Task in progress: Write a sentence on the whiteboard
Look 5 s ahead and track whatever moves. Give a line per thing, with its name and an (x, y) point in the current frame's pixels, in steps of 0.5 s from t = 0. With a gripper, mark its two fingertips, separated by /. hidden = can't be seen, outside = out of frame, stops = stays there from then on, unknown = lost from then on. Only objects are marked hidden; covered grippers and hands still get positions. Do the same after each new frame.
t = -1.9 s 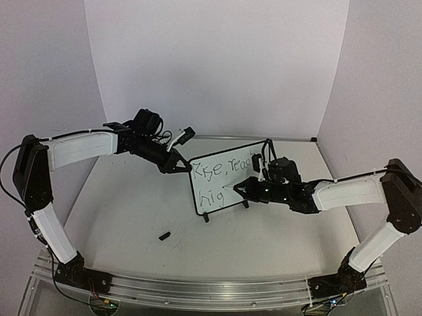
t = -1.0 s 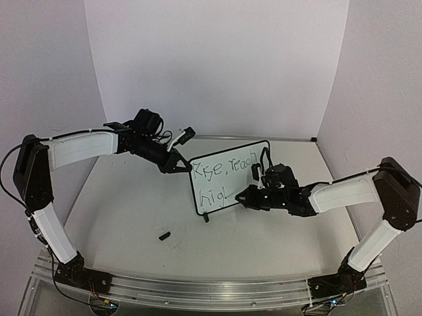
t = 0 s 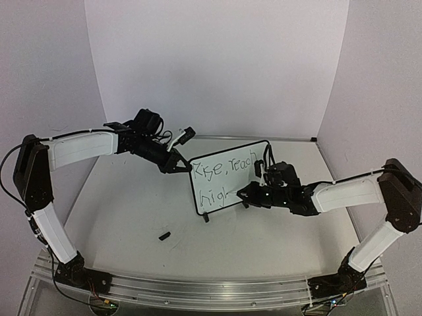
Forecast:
white marker pen: (244, 194) (247, 196) (248, 194) (250, 192) (251, 191) (250, 191) (249, 193) (251, 192) (254, 190) stops
right gripper: (237, 195)/(237, 192) (239, 198)/(240, 194) (242, 194)/(242, 192) (243, 193)/(244, 190) (244, 191)/(245, 189) (243, 192)/(243, 189) (242, 194)/(242, 191) (244, 193)/(244, 190) (247, 191)/(247, 188) stops

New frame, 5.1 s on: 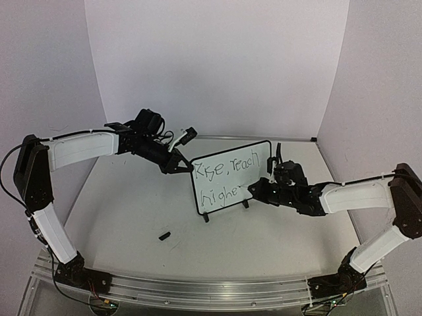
white marker pen: (255, 189) (256, 196) (256, 192) (256, 190) (260, 189) (263, 191) (261, 195) (260, 194) (260, 194) (268, 192) (283, 188)
right gripper: (248, 190)/(249, 186) (249, 197)/(249, 194) (249, 193)/(249, 190) (249, 191)/(250, 187) (253, 189)/(254, 186) (256, 191)/(257, 188) (253, 196)/(254, 192) (253, 195)/(253, 192) (253, 195)/(253, 192) (261, 192)/(262, 189) (275, 188)/(276, 185)

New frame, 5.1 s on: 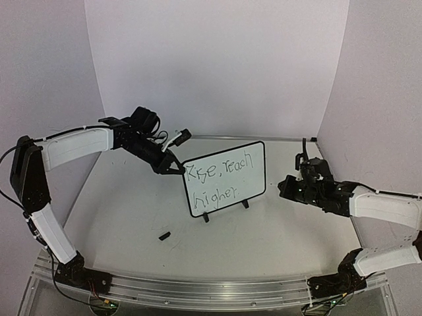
black-framed whiteboard: (226, 179) (218, 181) stops
white marker pen: (286, 187) (286, 184) (283, 182) (283, 185) (277, 196) (276, 198) (275, 199) (272, 201) (255, 213) (239, 225) (231, 230)
black marker cap: (164, 236) (164, 236) (164, 236) (164, 236) (164, 236) (164, 236) (165, 236) (168, 240) (184, 246) (198, 248) (203, 249)
left gripper: (184, 172)/(185, 169) (174, 175)/(175, 172) (167, 178)/(167, 173) (162, 200)/(163, 196) (167, 228)/(168, 224) (167, 234)/(166, 230) (166, 238)/(164, 234) (169, 242)/(167, 239) (187, 247)/(185, 244) (201, 249)/(199, 246) (206, 250)/(204, 247)
right gripper: (278, 187)/(279, 184) (278, 184)/(279, 180) (276, 182)/(277, 178) (275, 185)/(276, 182) (270, 197)/(270, 194) (268, 200)/(269, 196) (268, 201)/(268, 198) (265, 203)/(265, 200) (251, 216)/(250, 213) (237, 228)/(235, 224) (231, 233)/(228, 229)

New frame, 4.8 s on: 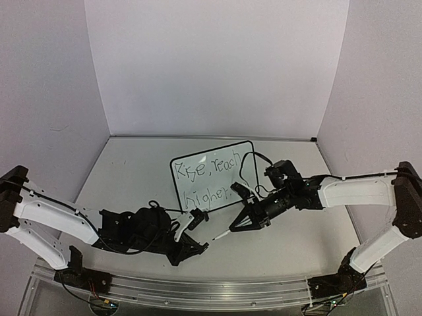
white marker pen: (232, 229) (230, 232) (229, 233) (227, 236) (226, 237) (224, 238) (223, 238) (222, 236) (222, 235) (222, 237) (221, 241)
left gripper: (205, 250)/(203, 246) (206, 251)/(205, 248) (207, 252)/(205, 249) (208, 251)/(206, 249) (210, 248)/(209, 245) (213, 245)/(212, 241) (212, 245)/(208, 237) (205, 250)/(196, 236) (209, 261)/(204, 252) (209, 258)/(207, 253) (208, 262)/(206, 257)
right gripper: (231, 232)/(229, 228) (230, 235)/(227, 231) (228, 236)/(225, 232) (226, 239)/(224, 235) (225, 240)/(222, 236) (223, 242)/(220, 238) (221, 242)/(219, 238) (221, 240)/(218, 236) (220, 239)/(218, 235) (221, 242)/(218, 238) (219, 246)/(216, 241)

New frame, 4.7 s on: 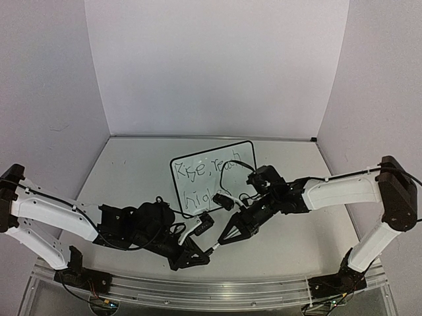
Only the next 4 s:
white marker pen: (222, 240) (220, 242) (218, 244) (202, 233) (172, 225) (149, 207) (148, 198) (152, 201) (152, 201)
black marker cap: (207, 253) (205, 256) (204, 258) (186, 248) (160, 240) (144, 219) (144, 210) (146, 213) (146, 213)
left gripper: (210, 261)/(207, 256) (207, 263)/(205, 259) (205, 266)/(203, 261) (188, 257)/(186, 253) (163, 249)/(161, 244) (147, 227)/(144, 223) (144, 205)/(137, 202) (139, 189)/(130, 185) (119, 174)/(118, 160)
right gripper: (220, 245)/(218, 240) (218, 247)/(215, 243) (216, 249)/(213, 245) (230, 222)/(227, 217) (258, 190)/(256, 186) (279, 178)/(282, 175) (287, 177)/(293, 177) (295, 178)/(301, 175) (310, 185)/(311, 169)

